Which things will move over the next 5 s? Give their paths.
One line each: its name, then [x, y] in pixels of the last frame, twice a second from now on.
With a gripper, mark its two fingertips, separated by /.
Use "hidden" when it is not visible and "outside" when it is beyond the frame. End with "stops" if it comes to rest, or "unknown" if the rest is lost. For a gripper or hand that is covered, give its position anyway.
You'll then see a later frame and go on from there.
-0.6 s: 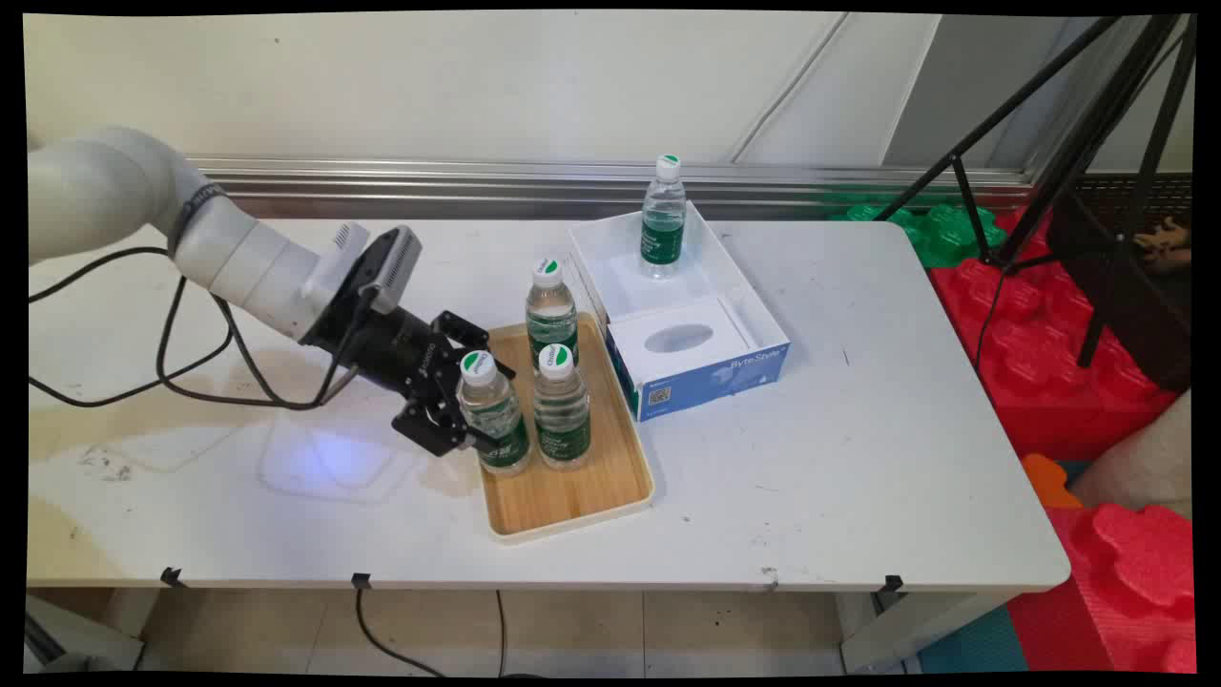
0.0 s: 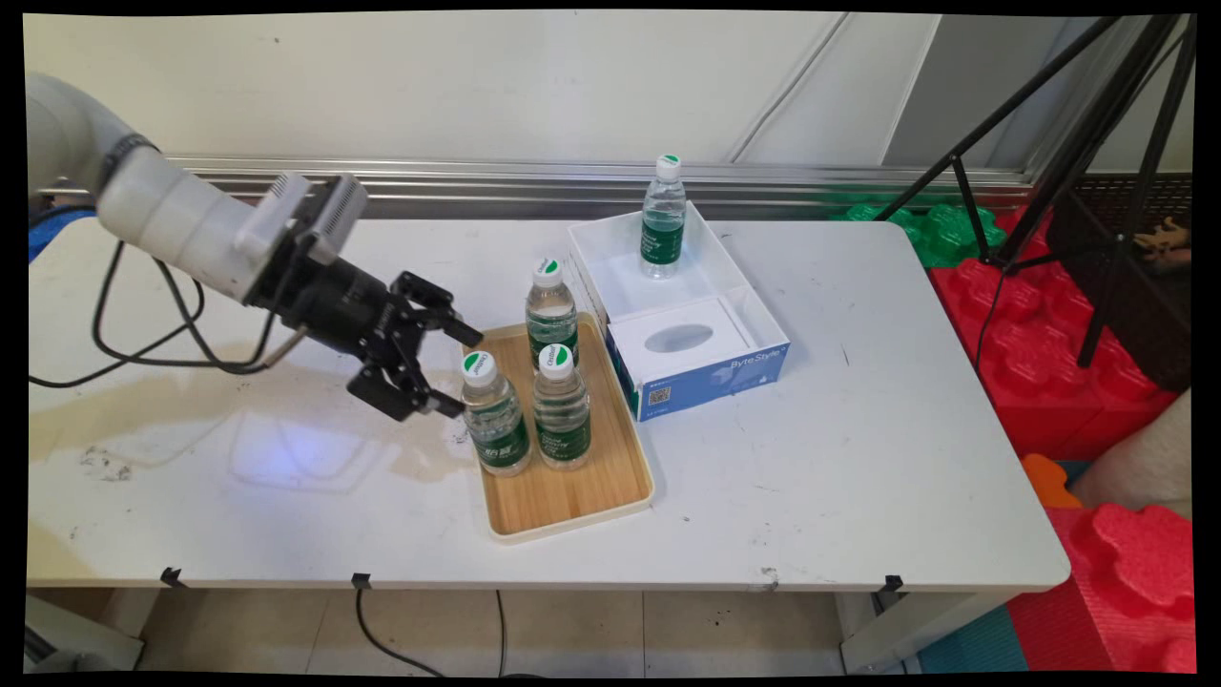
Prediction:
black two-finger gripper: [462, 410]/[481, 340] [450, 343]/[463, 276] [439, 277]/[445, 213] [441, 212]/[441, 153] [506, 186]/[499, 131] [564, 174]/[552, 123] [607, 192]/[595, 143] [637, 212]/[625, 164] [660, 226]/[648, 179] [677, 229]/[668, 187] [682, 221]/[675, 188]

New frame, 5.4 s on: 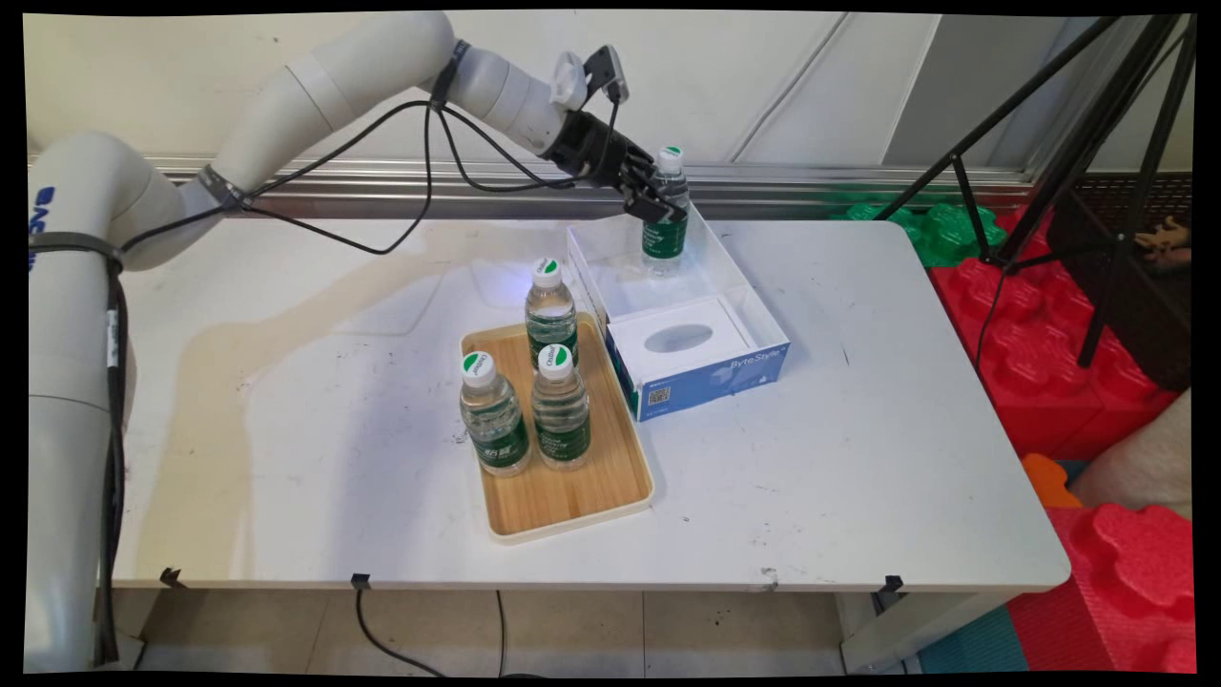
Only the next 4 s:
water bottle with green label: [666, 214] [651, 193] [620, 166] [580, 139] [520, 137] [470, 177] [452, 231] [465, 290] [481, 322]
black two-finger gripper: [679, 216]/[675, 187] [667, 195]/[661, 164] [637, 167]/[629, 135] [597, 141]/[588, 107] [537, 139]/[532, 102] [487, 179]/[485, 140] [469, 237]/[469, 195] [480, 294]/[482, 254] [494, 326]/[496, 284]

